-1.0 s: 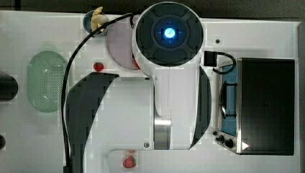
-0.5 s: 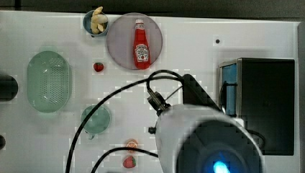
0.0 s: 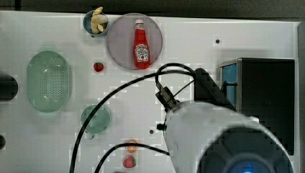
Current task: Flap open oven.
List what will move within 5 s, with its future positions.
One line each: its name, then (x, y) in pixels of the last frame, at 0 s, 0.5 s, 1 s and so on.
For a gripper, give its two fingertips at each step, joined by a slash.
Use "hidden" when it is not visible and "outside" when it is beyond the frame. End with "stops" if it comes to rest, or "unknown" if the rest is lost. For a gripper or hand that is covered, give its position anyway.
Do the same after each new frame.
blue oven door with black handle: (229, 99) (229, 99) (229, 99) (229, 99) (229, 99) (229, 99) (229, 99) (227, 99) (219, 99) (208, 99) (203, 98)
gripper: (186, 125)/(169, 102) (179, 121)/(172, 112) (211, 123)/(201, 118) (236, 111)/(225, 108) (246, 107)/(238, 106) (239, 107)/(231, 106) (238, 104)/(229, 104) (232, 103)/(224, 103) (218, 101)/(211, 101) (195, 99)/(189, 99) (186, 103)/(180, 104)

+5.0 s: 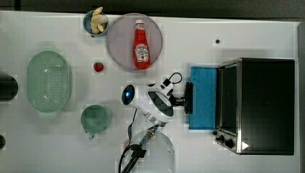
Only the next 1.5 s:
gripper: (186, 103)/(180, 104) (181, 95)/(175, 94) (169, 74)/(163, 70) (173, 83)/(166, 75)

